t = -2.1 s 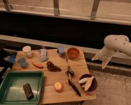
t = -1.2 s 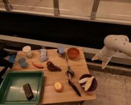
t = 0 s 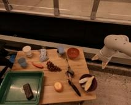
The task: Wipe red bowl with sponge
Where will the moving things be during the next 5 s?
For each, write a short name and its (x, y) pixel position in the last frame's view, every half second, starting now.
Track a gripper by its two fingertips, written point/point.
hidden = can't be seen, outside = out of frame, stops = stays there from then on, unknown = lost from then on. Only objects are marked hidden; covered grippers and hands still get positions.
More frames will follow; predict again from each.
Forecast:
robot's right gripper: (94, 60)/(105, 68) (90, 55)/(100, 63) (75, 50)/(86, 56) (68, 48)/(79, 54) (73, 50)/(85, 55) (70, 49)/(81, 53) (59, 46)/(70, 49) (57, 45)/(68, 48) (59, 46)/(69, 49) (59, 47)/(69, 50) (62, 45)/(72, 48)

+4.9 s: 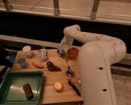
blue sponge: (61, 50) (61, 50) (61, 50) (61, 50) (61, 50) (61, 51) (61, 51) (61, 51) (62, 50) (66, 49) (72, 52)
robot's right gripper: (62, 46)/(72, 48) (61, 45)/(70, 47) (60, 46)/(70, 49) (58, 47)/(67, 49) (57, 49)/(66, 50) (58, 50)/(68, 51) (58, 50)/(67, 51) (61, 51)/(64, 51) (63, 49)/(64, 49) (67, 48)/(68, 49) (75, 51)/(76, 51)

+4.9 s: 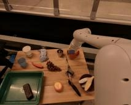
blue sponge: (71, 51) (76, 54) (73, 54) (71, 54) (71, 55) (73, 54) (72, 52) (71, 51) (71, 52) (73, 51) (71, 51)
robot's right gripper: (73, 50)/(74, 51) (78, 54)/(78, 54) (74, 54)/(75, 55) (73, 54)/(74, 54) (73, 54)/(73, 55) (75, 54)/(75, 55) (74, 52)/(75, 52) (73, 51)/(73, 51) (73, 52)/(73, 52) (75, 51)/(76, 51) (73, 51)/(74, 51)

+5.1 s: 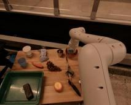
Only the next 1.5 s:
robot's right gripper: (73, 51)/(73, 51) (73, 52)/(74, 52) (76, 51)/(77, 52) (73, 50)/(73, 51)

